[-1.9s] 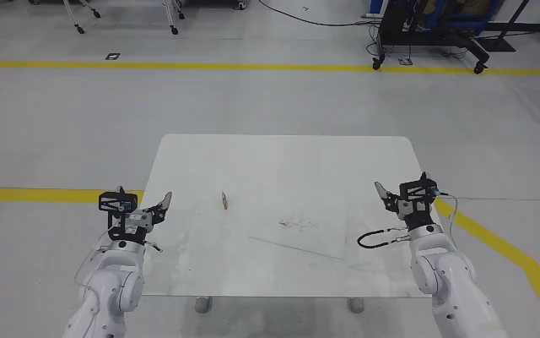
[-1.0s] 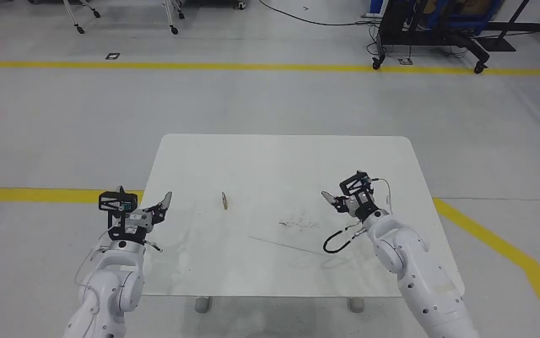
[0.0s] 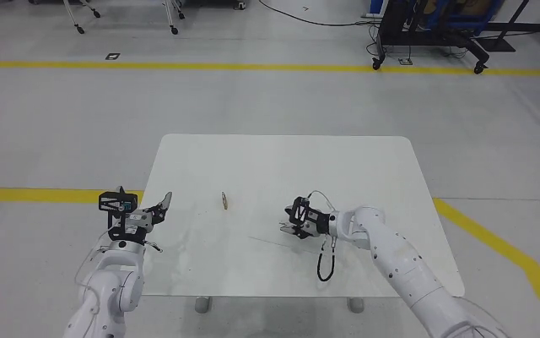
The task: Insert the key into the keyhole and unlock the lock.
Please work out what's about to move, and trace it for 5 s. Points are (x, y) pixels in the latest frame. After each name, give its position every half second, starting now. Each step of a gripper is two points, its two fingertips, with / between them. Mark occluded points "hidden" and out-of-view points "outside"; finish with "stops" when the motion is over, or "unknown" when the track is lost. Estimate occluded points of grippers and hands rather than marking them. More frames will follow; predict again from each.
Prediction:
small metal key: (284, 224) hidden hidden (282, 214) (294, 202) (305, 190) (314, 180) (309, 181) (291, 180) (285, 179) (282, 180)
robot's left gripper: (124, 188)/(177, 195) (124, 188)/(177, 195) (124, 188)/(177, 195) (124, 188)/(177, 195) (124, 188)/(177, 195) (145, 184)/(192, 190) (258, 174)/(266, 170) (267, 180)/(271, 189) (272, 185)/(276, 192) (279, 187)/(282, 191) (278, 185)/(282, 188)
robot's right gripper: (281, 231)/(287, 210) (279, 223)/(279, 222) (277, 219)/(277, 219) (278, 214)/(278, 213) (317, 176)/(317, 176) (320, 174)/(320, 174) (320, 174)/(320, 174) (316, 173)/(316, 172) (295, 172)/(295, 171) (291, 172)/(291, 172) (285, 175)/(285, 175)

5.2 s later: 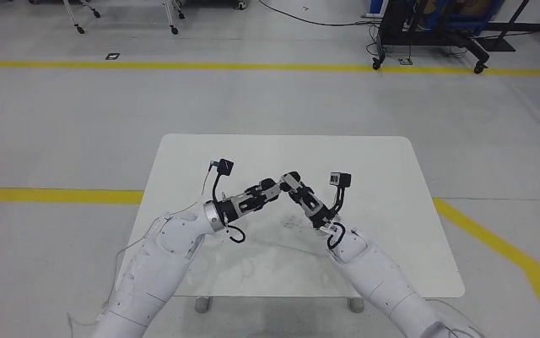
small metal key: (281, 181) (280, 179) (280, 179) (279, 181) (279, 182) (278, 183) (278, 182) (281, 189) (291, 209) (294, 216) (294, 218)
robot's left gripper: (279, 186)/(282, 189) (279, 184)/(279, 184) (272, 181)/(279, 186) (275, 182)/(281, 186) (277, 183)/(281, 185) (279, 185)/(279, 185) (276, 183)/(276, 183) (278, 186)/(278, 186) (293, 216)/(293, 216) stops
robot's right gripper: (285, 174)/(285, 174) (285, 174)/(284, 174) (284, 174)/(283, 174) (283, 177)/(283, 177) (283, 178)/(282, 178) (283, 178)/(283, 178) (289, 182)/(282, 179) (283, 201)/(283, 186) (301, 232)/(306, 202) (294, 223)/(295, 212) (295, 218)/(295, 218)

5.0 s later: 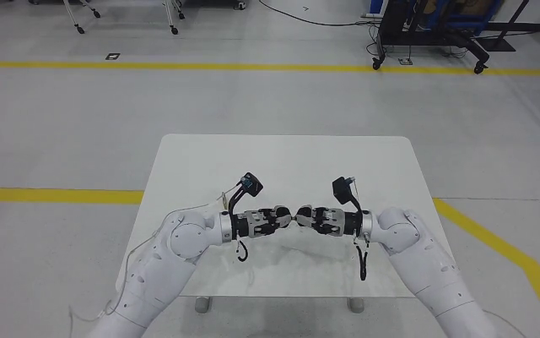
small metal key: (294, 218) (310, 201) (322, 196) (332, 192) stops
robot's left gripper: (294, 219)/(294, 219) (280, 203)/(295, 222) (271, 198)/(293, 220) (202, 199)/(242, 216) (197, 205)/(242, 219) (213, 196)/(236, 200) (213, 198)/(240, 201) (216, 197)/(234, 198) (223, 197)/(224, 197) stops
robot's right gripper: (294, 218)/(295, 218) (312, 203)/(312, 202) (335, 194)/(335, 194) stops

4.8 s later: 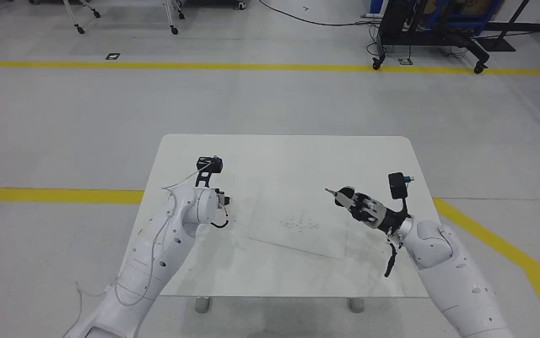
small metal key: (332, 192) (332, 192) (332, 192) (332, 192) (332, 192) (322, 189) (314, 185) (308, 178) (301, 178) (293, 179) (289, 180)
brass padlock: (224, 205) (224, 205) (224, 205) (232, 196) (241, 188) (254, 187) (260, 188) (266, 202) stops
robot's left gripper: (223, 198)/(224, 198) (223, 196)/(225, 197) (219, 195)/(227, 196) (224, 197)/(225, 197) (234, 188)/(234, 188) (247, 186)/(247, 186) (258, 181)/(258, 181) (267, 201)/(268, 201) (274, 202)/(274, 202) (272, 194)/(272, 194) (276, 196)/(276, 196)
robot's right gripper: (335, 194)/(335, 194) (335, 194)/(335, 194) (335, 194)/(335, 194) (335, 194)/(335, 194) (335, 194)/(335, 194) (331, 191)/(331, 191) (318, 189)/(318, 188) (308, 177)/(308, 176) (285, 173)/(285, 173) (289, 183)/(289, 183) (291, 182)/(291, 181)

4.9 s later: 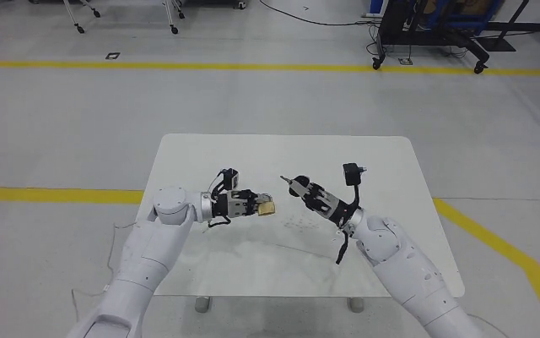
small metal key: (287, 180) (295, 182) (298, 189) (294, 197) (287, 196) (287, 195) (285, 196) (286, 194) stops
brass padlock: (266, 205) (273, 194) (275, 187) stops
robot's left gripper: (273, 199)/(273, 198) (282, 184)/(282, 183) (285, 183)/(285, 183) (278, 176)/(278, 176) (280, 180)/(280, 179) (280, 179)/(280, 179) stops
robot's right gripper: (290, 182)/(290, 182) (302, 185)/(301, 185) (292, 193)/(292, 193) (293, 196)/(293, 196) (288, 195)/(288, 195) (288, 194)/(288, 194) (287, 193)/(287, 193) (291, 190)/(291, 190) (290, 189)/(290, 190) (285, 192)/(286, 192) (294, 189)/(294, 189)

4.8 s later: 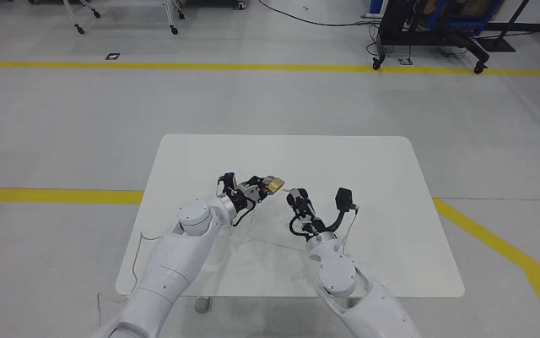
brass padlock: (273, 184) (275, 186) (276, 187) (276, 188) (276, 188) (278, 191) (280, 195) (280, 197) (279, 194) (277, 191) (279, 190)
robot's left gripper: (276, 178)/(276, 177) (276, 178)/(276, 177) (279, 181)/(279, 180) (280, 181)/(280, 181) (279, 181)/(279, 181) (286, 191)/(286, 191) (285, 190)/(285, 190) (287, 192)/(287, 192) (284, 190)/(284, 190) (281, 186)/(281, 186) (282, 182)/(282, 182)
robot's right gripper: (293, 189)/(293, 189) (293, 189)/(293, 189) (293, 187)/(293, 188) (291, 189)/(291, 189) (292, 186)/(292, 186) (296, 188)/(297, 189) (291, 191)/(292, 191) (295, 189)/(295, 189) (289, 196)/(289, 196) (288, 205)/(288, 205) (292, 202)/(292, 202)

